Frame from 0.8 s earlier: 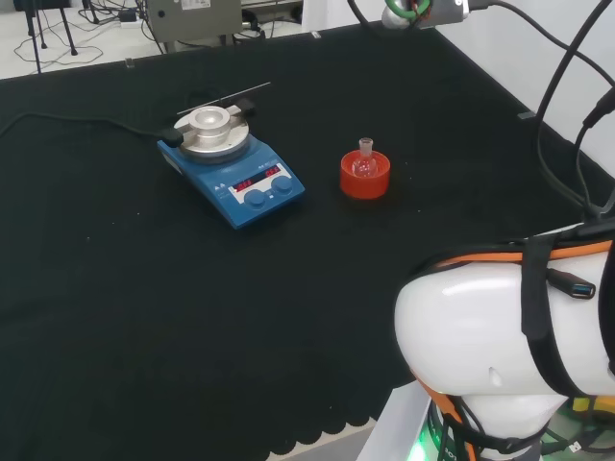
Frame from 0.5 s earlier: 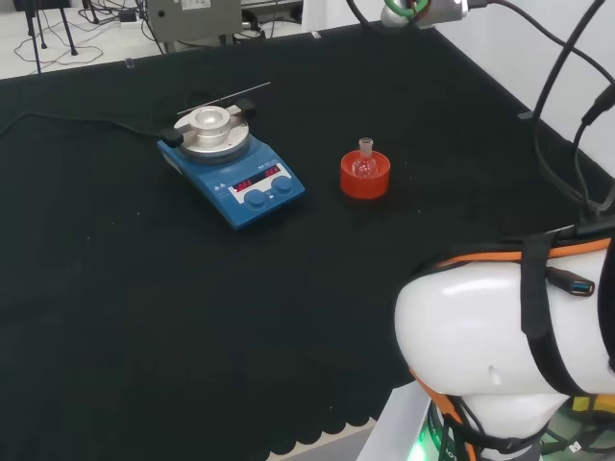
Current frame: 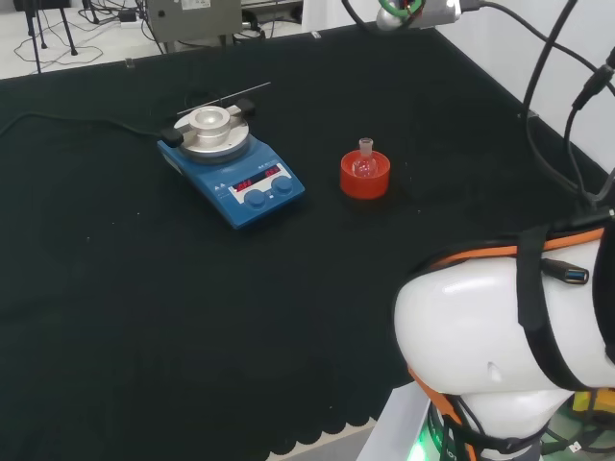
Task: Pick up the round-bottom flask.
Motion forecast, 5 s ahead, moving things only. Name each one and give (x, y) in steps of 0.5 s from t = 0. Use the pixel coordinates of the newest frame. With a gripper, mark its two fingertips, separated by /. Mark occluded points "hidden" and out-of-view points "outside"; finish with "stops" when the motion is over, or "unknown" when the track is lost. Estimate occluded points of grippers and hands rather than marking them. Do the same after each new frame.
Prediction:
robot gripper: outside outside outside (354, 37)/(369, 9) (359, 53)/(377, 24) (365, 70)/(384, 41) (361, 107)/(379, 81) (356, 133)/(372, 109) (356, 142)/(372, 119) (356, 151)/(371, 129) (356, 153)/(370, 133)

